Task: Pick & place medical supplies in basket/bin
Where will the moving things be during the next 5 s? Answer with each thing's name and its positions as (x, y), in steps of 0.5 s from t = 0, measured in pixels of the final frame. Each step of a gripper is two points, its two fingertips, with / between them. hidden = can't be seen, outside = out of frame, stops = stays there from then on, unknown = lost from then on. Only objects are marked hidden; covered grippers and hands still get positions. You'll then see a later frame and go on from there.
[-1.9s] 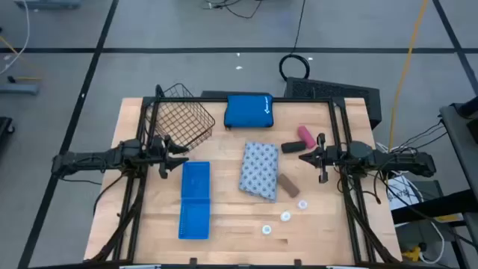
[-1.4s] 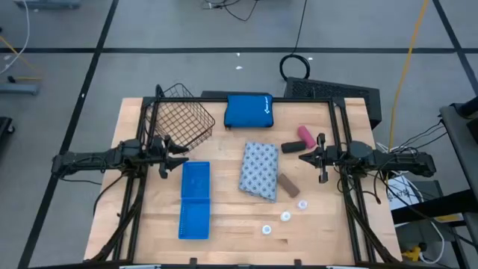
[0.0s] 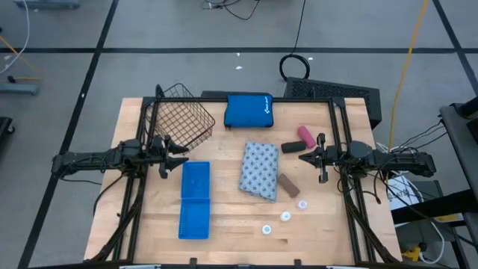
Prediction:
robot's right gripper: (298, 159)/(298, 159) (298, 159)/(298, 159) (298, 159)/(298, 159) (298, 159)/(298, 159) (298, 158)/(298, 158) (303, 152)/(303, 152) (303, 149)/(303, 149) (295, 154)/(295, 151) (276, 169)/(279, 162) (276, 167)/(282, 164) (263, 166)/(269, 164)

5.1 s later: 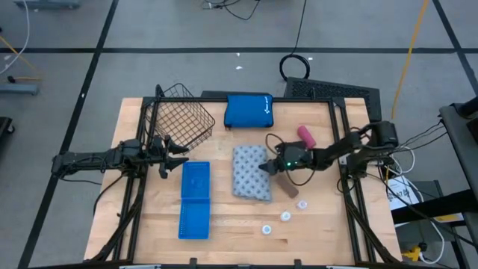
blue patterned folded cloth: (251, 173) (240, 176) (243, 179) (242, 168) (244, 155) (250, 146) (256, 155) (262, 163) (264, 165) (264, 165) (261, 161)
robot's left gripper: (190, 151)/(189, 159) (190, 151)/(189, 159) (190, 151)/(189, 159) (190, 151)/(189, 159) (190, 151)/(189, 159) (188, 145)/(187, 154) (181, 129)/(183, 134) (193, 135)/(193, 140) (224, 135)/(226, 150) (242, 151)/(238, 168) (249, 165)/(240, 185)
robot's right gripper: (258, 168)/(264, 165) (256, 173)/(260, 170) (256, 175)/(256, 174) (248, 161)/(248, 161) (261, 143)/(261, 142) (263, 141)/(263, 140) (277, 153)/(276, 152) stops

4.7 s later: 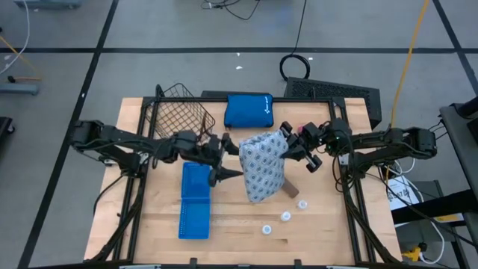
blue patterned folded cloth: (264, 165) (259, 158) (255, 151) (253, 149) (252, 152) (246, 143) (241, 135) (240, 134) (240, 134) (241, 135) (243, 140)
robot's left gripper: (249, 156)/(244, 174) (249, 161)/(242, 180) (249, 147)/(248, 166) (247, 134)/(250, 152) (250, 146)/(248, 158) (249, 149)/(249, 151) (233, 131)/(233, 133) (233, 130)/(234, 132) (237, 132)/(237, 133) (237, 133)/(237, 135) (239, 138)/(239, 140)
robot's right gripper: (279, 153)/(279, 152) (274, 151)/(273, 150) (268, 139)/(268, 138) (268, 150)/(268, 149) (269, 153)/(268, 152) (268, 153)/(268, 150) (288, 148)/(284, 133) (275, 154)/(272, 139) (258, 145)/(257, 133) (261, 145)/(263, 128) (253, 145)/(256, 129)

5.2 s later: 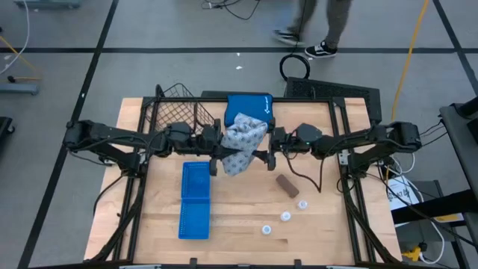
blue patterned folded cloth: (243, 143) (243, 151) (245, 155) (245, 155) (255, 157) (256, 157) (255, 157) (253, 159) (248, 153) (232, 141) (201, 126)
robot's left gripper: (243, 146)/(243, 148) (239, 162)/(239, 163) (242, 154)/(242, 156) (244, 151)/(244, 153) (229, 134)/(229, 144) (235, 137)/(234, 151) (251, 139)/(252, 161) (258, 141)/(257, 161) (258, 149)/(258, 151) (225, 119)/(225, 121) (170, 98)/(171, 99)
robot's right gripper: (246, 150)/(247, 133) (250, 157)/(246, 139) (249, 168)/(244, 152) (243, 165)/(241, 156) (255, 161)/(254, 159) (258, 162)/(257, 159) (253, 163)/(252, 161) (251, 164)/(250, 162) (250, 162)/(249, 158) (270, 155)/(265, 137) (271, 156)/(266, 137)

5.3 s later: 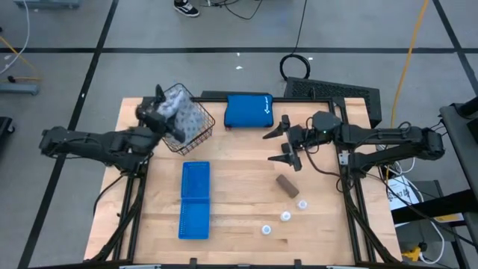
robot's left gripper: (176, 106)/(177, 107) (181, 110)/(183, 110) (184, 112)/(185, 112) (174, 111)/(183, 113) (159, 94)/(176, 97) (169, 104)/(179, 106) (173, 114)/(174, 114) (178, 111)/(179, 112) (178, 105)/(179, 105) (173, 126)/(173, 126) (176, 131)/(176, 131)
robot's right gripper: (268, 157)/(264, 138) (267, 157)/(263, 139) (267, 157)/(263, 138) (267, 156)/(263, 137) (267, 156)/(263, 137) (267, 156)/(263, 137) (267, 156)/(263, 137) (267, 156)/(263, 137) (278, 142)/(280, 125) (290, 133)/(299, 119) (301, 133)/(313, 126)

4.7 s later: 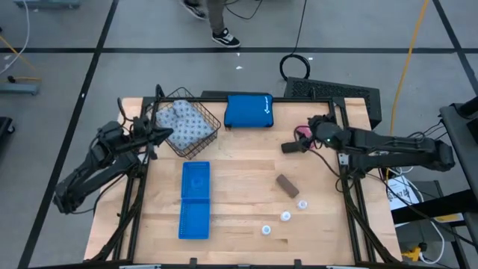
pink bandage roll: (306, 137) (304, 137) (303, 137) (300, 134) (282, 140) (267, 146) (254, 152) (251, 153) (251, 153) (244, 147) (235, 141)
black bandage roll: (294, 147) (295, 144) (294, 137) (285, 124) (288, 127) stops
robot's left gripper: (174, 130)/(174, 130) (177, 130)/(178, 130) (181, 128)/(181, 129) (183, 129)/(184, 129) (193, 125)/(195, 129) (218, 135)/(218, 144) (245, 145)/(244, 157) (247, 144)/(247, 156) (247, 146)/(247, 151) (242, 141)/(242, 143) (226, 134)/(225, 137)
robot's right gripper: (296, 130)/(308, 119) (304, 134)/(318, 128) (302, 142)/(313, 138) (294, 141)/(297, 139) (275, 143)/(276, 140) (266, 150)/(266, 146) (250, 158)/(249, 154) (248, 159)/(248, 155) (248, 159)/(248, 155) (250, 161)/(250, 155) (250, 159)/(250, 149)

